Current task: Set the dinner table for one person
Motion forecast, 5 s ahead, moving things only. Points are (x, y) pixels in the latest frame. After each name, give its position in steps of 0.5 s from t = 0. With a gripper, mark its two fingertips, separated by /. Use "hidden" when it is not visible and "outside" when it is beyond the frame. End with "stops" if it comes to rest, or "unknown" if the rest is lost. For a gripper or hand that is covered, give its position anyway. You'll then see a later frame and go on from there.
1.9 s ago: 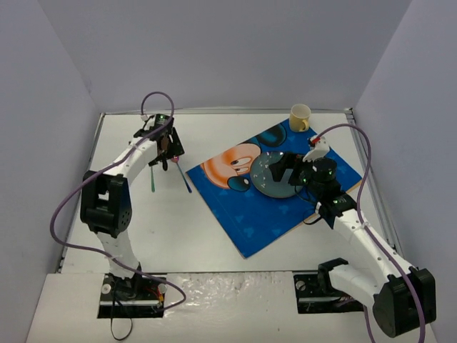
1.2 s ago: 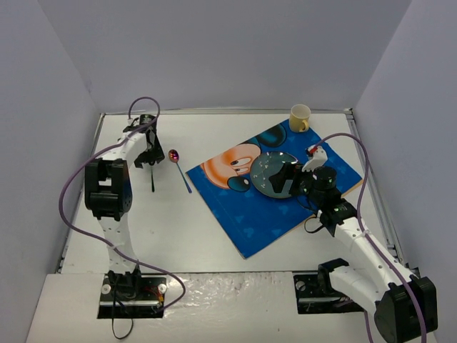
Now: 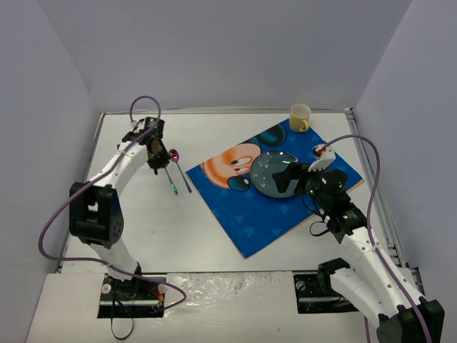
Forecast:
iridescent metal fork: (166, 171) (226, 188) (246, 199) (247, 202) (245, 208) stops
robot's left gripper: (166, 167)/(166, 167) (224, 185)/(224, 185) (244, 193)/(244, 193) (243, 197)/(243, 197) (241, 201)/(241, 201) (237, 203)/(249, 195) (201, 177)/(221, 166) (173, 182)/(188, 173) (176, 176)/(183, 172) (178, 175)/(182, 172) (175, 173)/(178, 171)
robot's right gripper: (274, 175)/(295, 173) (278, 175)/(300, 172) (281, 179)/(303, 175) (281, 179)/(304, 176) (281, 179)/(303, 176) (281, 179)/(303, 176) (280, 179)/(303, 176) stops

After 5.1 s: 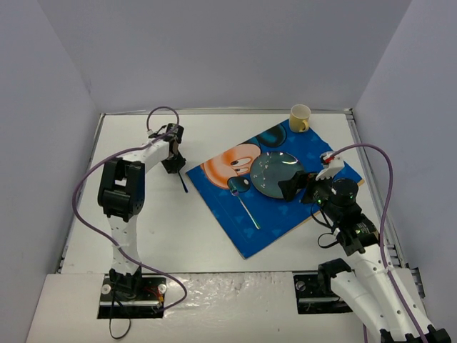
iridescent metal spoon: (178, 170) (177, 170) (172, 175) (184, 179) (203, 181) (214, 184) (219, 184) (227, 183) (235, 181) (277, 170) (309, 165)
robot's left gripper: (174, 171)/(177, 170) (174, 168)/(175, 167) (171, 176)/(171, 176) (180, 169)/(180, 169) (205, 177)/(205, 177) (215, 178)/(215, 178) (219, 178)/(219, 178) (220, 177)/(220, 177) (216, 178)/(226, 177) (177, 173)/(201, 169) (144, 171)/(169, 169)
robot's right gripper: (280, 183)/(302, 179) (279, 183)/(302, 180) (277, 184)/(299, 181) (254, 181)/(272, 177) (234, 165)/(246, 163) (222, 162)/(231, 161) (220, 162)/(225, 161) (221, 163)/(222, 162) (225, 161)/(225, 161) (272, 147)/(272, 147) (305, 145)/(305, 145)

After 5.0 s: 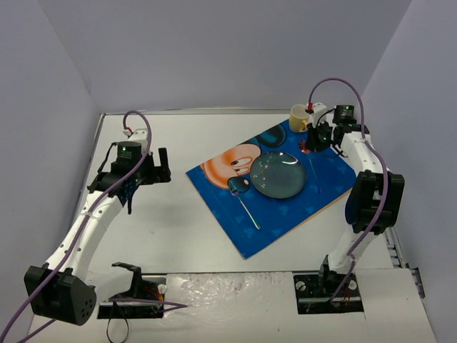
robot's left gripper: (144, 174)/(169, 172) (143, 177)/(169, 176) (142, 178)/(167, 177) (141, 178)/(166, 177) (141, 179)/(166, 178) (140, 175)/(166, 174) (129, 161)/(157, 159) (90, 165)/(123, 159) (94, 195)/(125, 188) (99, 194)/(129, 187) (98, 194)/(128, 186)
robot's right gripper: (306, 146)/(306, 146) (310, 143)/(310, 143) (307, 150)/(307, 150) (308, 149)/(308, 149) (308, 152)/(318, 145) (315, 135)/(332, 129) (332, 111)/(359, 115) (345, 142)/(378, 148) (346, 174)/(378, 183) (359, 184)/(390, 197) (357, 183)/(388, 196)

